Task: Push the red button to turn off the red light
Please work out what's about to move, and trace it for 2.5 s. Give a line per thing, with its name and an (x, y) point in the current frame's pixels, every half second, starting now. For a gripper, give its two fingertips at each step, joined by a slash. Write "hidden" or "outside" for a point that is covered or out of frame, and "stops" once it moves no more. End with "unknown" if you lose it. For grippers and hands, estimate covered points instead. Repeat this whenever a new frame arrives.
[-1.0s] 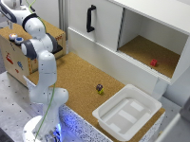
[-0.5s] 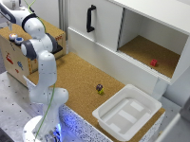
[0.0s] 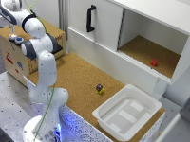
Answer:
gripper: (13, 28)/(13, 28) (15, 30)/(14, 30) (15, 30)/(14, 30) (15, 23)/(15, 23) (20, 22)/(12, 25) (28, 24)/(17, 25)

